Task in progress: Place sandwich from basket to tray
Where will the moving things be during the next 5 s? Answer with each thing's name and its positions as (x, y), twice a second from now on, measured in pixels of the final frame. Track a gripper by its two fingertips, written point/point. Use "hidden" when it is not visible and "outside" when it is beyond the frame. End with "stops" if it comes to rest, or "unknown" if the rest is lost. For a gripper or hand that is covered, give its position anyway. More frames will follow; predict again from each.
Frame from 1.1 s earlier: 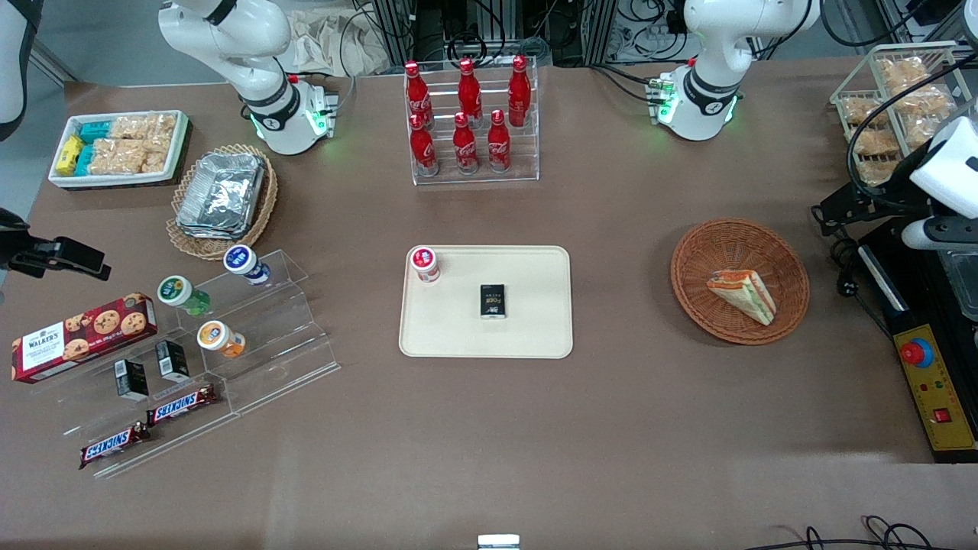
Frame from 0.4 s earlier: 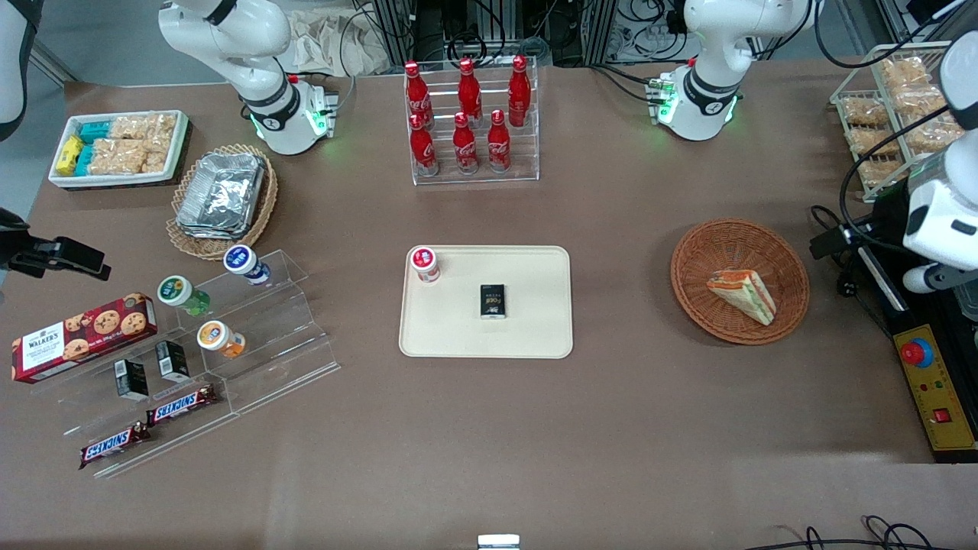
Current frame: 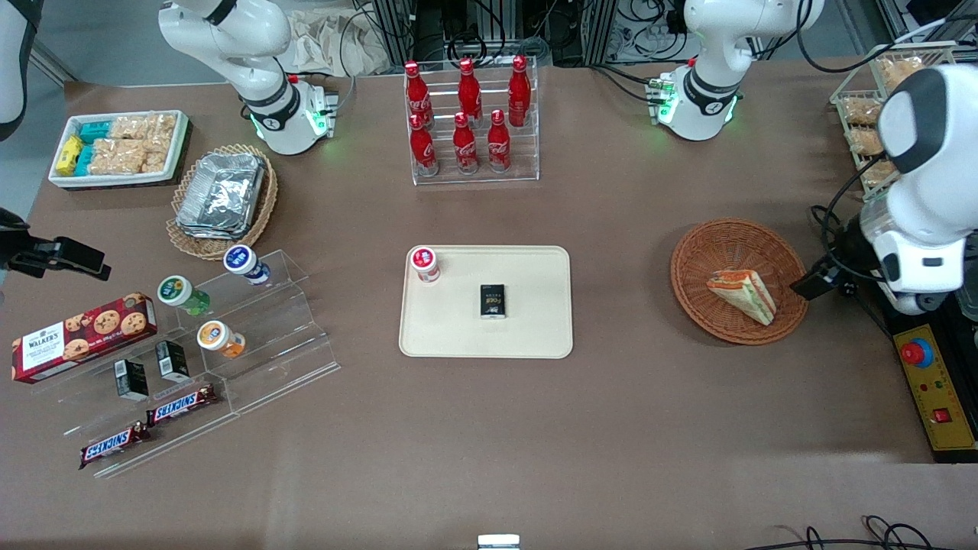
wrapped triangular sandwich: (743, 293) (743, 293) (743, 293) (743, 293) (747, 294) (779, 291) (788, 281) (713, 289) (630, 302) (563, 308) (546, 313)
gripper: (795, 291)/(826, 254) (758, 299)/(774, 262) (747, 310)/(760, 273) (743, 310)/(754, 274) (743, 305)/(748, 288) (778, 295)/(782, 288) (802, 277)/(810, 270) (699, 270)/(710, 267) (586, 294)/(596, 293) (543, 293)/(552, 293) (538, 299)/(546, 299)

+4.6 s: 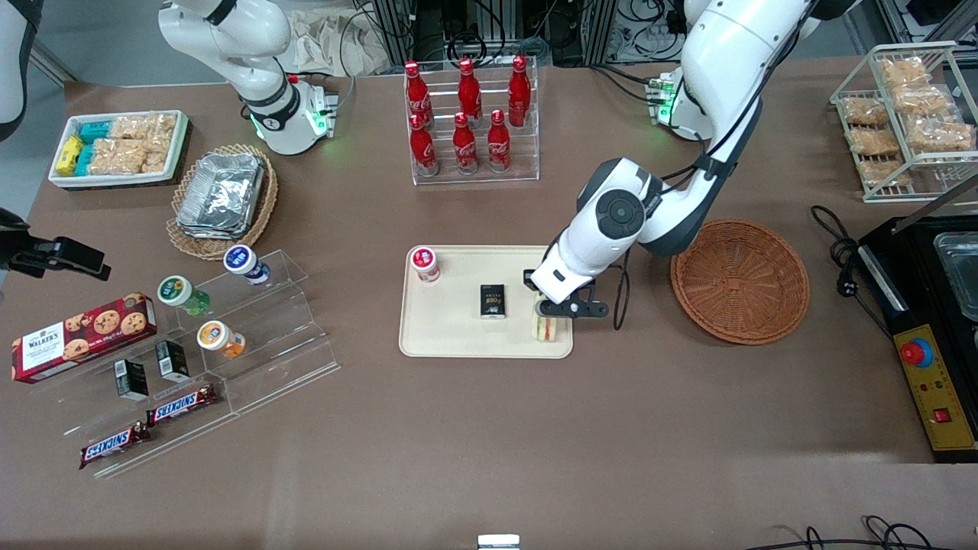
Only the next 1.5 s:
gripper: (539, 293)/(547, 293) (538, 299)/(546, 299) (534, 306)/(565, 306) (573, 326)/(616, 314)

